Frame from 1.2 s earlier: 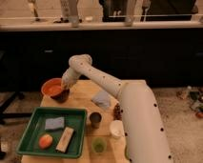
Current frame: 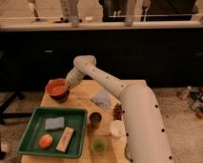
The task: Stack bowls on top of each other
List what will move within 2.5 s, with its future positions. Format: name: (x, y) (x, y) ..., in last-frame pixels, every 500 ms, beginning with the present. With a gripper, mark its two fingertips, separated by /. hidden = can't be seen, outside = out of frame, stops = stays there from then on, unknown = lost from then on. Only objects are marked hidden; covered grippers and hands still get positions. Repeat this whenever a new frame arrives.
robot's right gripper: (67, 89)/(65, 89) (67, 89)/(65, 89) (67, 89)/(65, 89) (69, 91)/(63, 88) (74, 92)/(58, 86) (75, 92)/(58, 86)

